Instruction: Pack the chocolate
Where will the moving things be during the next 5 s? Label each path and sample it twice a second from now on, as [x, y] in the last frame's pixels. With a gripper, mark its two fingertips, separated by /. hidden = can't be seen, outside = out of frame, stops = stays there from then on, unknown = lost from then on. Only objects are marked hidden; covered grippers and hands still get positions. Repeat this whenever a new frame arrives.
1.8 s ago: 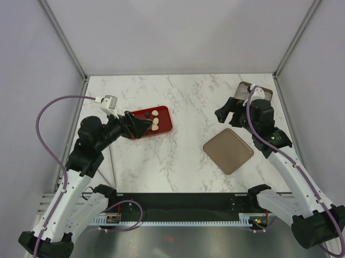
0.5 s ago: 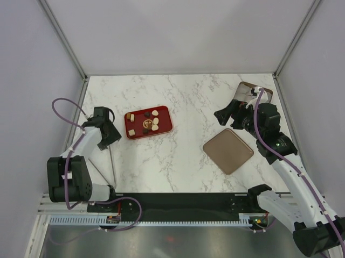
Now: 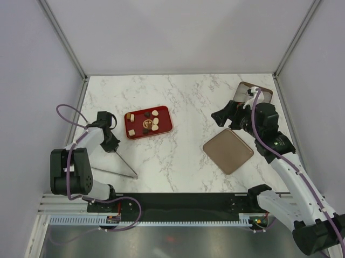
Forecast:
metal tongs: [117, 163] [120, 163] [124, 161] [126, 160] [126, 160] [125, 160] [125, 161] [134, 159] [150, 153] [171, 137] [170, 126]
robot's left gripper: [114, 150]/[115, 150] [117, 151]/[117, 151] [123, 152]/[128, 146] [106, 100]/[120, 90] [113, 102]/[125, 98] [113, 104]/[126, 101] [114, 106]/[127, 102] [111, 106]/[124, 101] [114, 109]/[127, 103] [116, 115]/[130, 109] [117, 128]/[131, 121]
robot's right gripper: [212, 115]/[227, 116] [200, 125]/[214, 124] [170, 146]/[183, 138] [147, 161]/[158, 147] [133, 170]/[142, 154] [129, 173]/[137, 157] [127, 172]/[134, 158] [129, 171]/[135, 160] [150, 158]/[156, 150] [170, 144]/[178, 138] [169, 126]/[177, 122]

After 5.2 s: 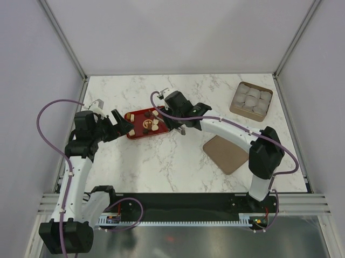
metal tongs: [168, 121] [165, 120] [164, 120] [164, 120] [176, 107] [237, 94] [242, 94] [245, 94] [246, 93] [226, 96] [189, 109]
white heart chocolate: [155, 113] [155, 113] hidden hidden hidden hidden hidden hidden hidden hidden [242, 90]
robot's right gripper: [166, 125]/[174, 121] [165, 124]/[172, 119] [164, 126]/[171, 121] [165, 124]/[170, 121] [176, 110]/[181, 107] [235, 93]/[241, 93] [245, 99]/[250, 100] [243, 97]/[249, 98] [242, 92]/[250, 94] [228, 89]/[237, 90] [180, 119]/[187, 116]

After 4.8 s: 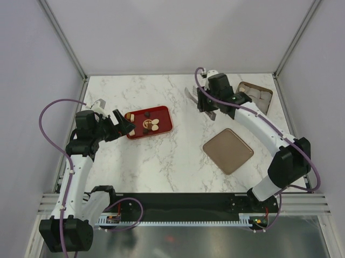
metal tongs: [201, 103] [174, 116] [159, 124] [159, 125] [159, 125] [160, 125] [164, 121] [208, 105] [244, 97] [255, 99] [255, 99]
robot's right gripper: [199, 106]/[206, 105] [166, 125]/[173, 121] [158, 127]/[165, 122] [157, 131]/[163, 126] [157, 128]/[161, 124] [158, 129]/[162, 125] [163, 124]/[167, 122] [195, 105]/[200, 103] [247, 97]/[252, 98] [253, 101]/[258, 102] [252, 100]/[258, 101]

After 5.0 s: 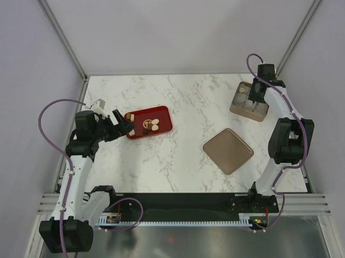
metal tongs: [255, 99] [254, 99] [223, 94] [181, 117] [175, 126] [173, 128] [172, 129] [171, 129] [170, 125] [198, 104] [233, 93]
white oval chocolate: [155, 121] [155, 121] [155, 121] [155, 121] [155, 121] [155, 121] [155, 121] [156, 121] [155, 116] [186, 92] [228, 80]
robot's right gripper: [252, 100]/[258, 101] [250, 98]/[257, 100] [219, 96]/[226, 96] [179, 122]/[185, 118] [173, 132]/[179, 126] [174, 135]/[179, 129] [169, 133]/[175, 127] [170, 132]/[174, 128] [169, 127]/[174, 123] [192, 107]/[198, 105] [231, 95]/[237, 95]

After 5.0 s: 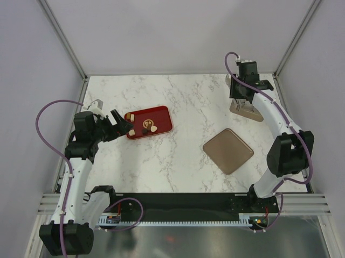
metal tongs: [233, 93] [257, 97] [262, 102] [262, 102] [262, 99] [218, 96] [180, 119] [173, 131] [173, 135] [175, 132] [184, 123]
white oval chocolate: [229, 80] hidden hidden hidden hidden [265, 98] stops
white heart chocolate: [154, 128] [154, 128] [154, 128] [154, 128] [154, 128] [154, 128] [154, 128] [154, 128] [154, 128] [158, 124] [169, 112]
robot's right gripper: [231, 95]/[237, 95] [256, 97]/[262, 99] [260, 104]/[266, 105] [261, 103]/[268, 105] [260, 101]/[269, 103] [217, 95]/[226, 94] [175, 124]/[182, 118] [171, 136]/[177, 129] [173, 139]/[178, 133] [176, 135]/[180, 131] [176, 129]/[180, 126]

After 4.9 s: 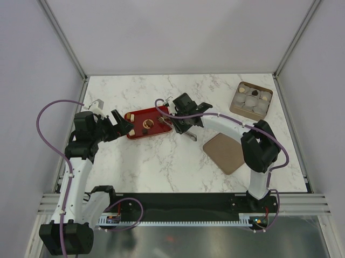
metal tongs: [178, 129] [201, 106] [241, 100] [251, 102] [248, 103] [245, 103] [245, 102] [245, 100] [246, 93] [204, 97] [173, 120]
white heart chocolate: [162, 119] [190, 92] hidden hidden hidden hidden hidden [240, 100] [240, 100] hidden [240, 100]
robot's right gripper: [177, 131]/[181, 128] [189, 115]/[194, 113] [243, 98]/[248, 98] [249, 100]/[255, 101] [244, 104]/[251, 105] [242, 105]/[248, 107] [241, 104]/[248, 106] [241, 104]/[249, 105] [242, 95]/[250, 97] [201, 98]/[209, 97] [168, 125]/[175, 120]

